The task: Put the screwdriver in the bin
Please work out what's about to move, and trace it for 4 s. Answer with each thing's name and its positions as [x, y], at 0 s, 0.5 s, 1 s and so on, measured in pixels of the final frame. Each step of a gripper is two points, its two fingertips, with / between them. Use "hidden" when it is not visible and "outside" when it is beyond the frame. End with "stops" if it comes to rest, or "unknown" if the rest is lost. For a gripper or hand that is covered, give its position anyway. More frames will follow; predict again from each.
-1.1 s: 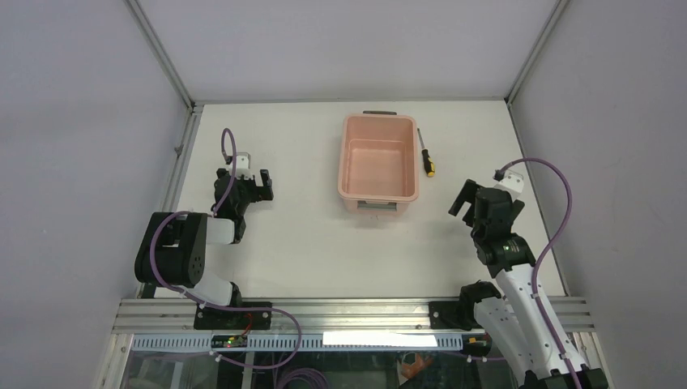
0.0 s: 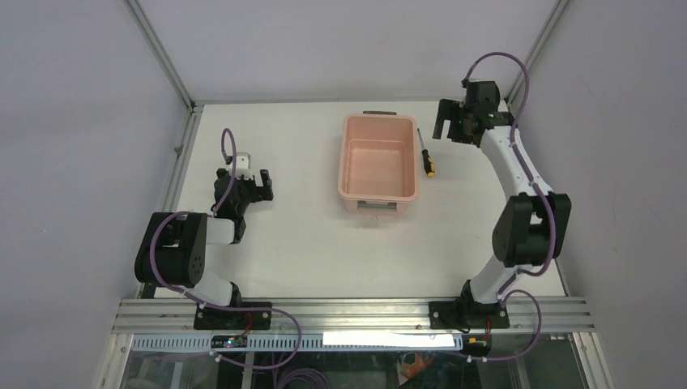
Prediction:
black and yellow screwdriver: [425, 154] [428, 154] [433, 154] [432, 122] [400, 122] [377, 158] [374, 172] [368, 173] [365, 173]
robot's right gripper: [435, 135]/[464, 139] [422, 160]/[443, 164] [431, 166]/[434, 167] [450, 122]/[457, 123] [383, 125]/[392, 124] [371, 175]/[379, 175] [372, 190]/[379, 190] [360, 130]/[392, 129] [447, 101]/[484, 106]

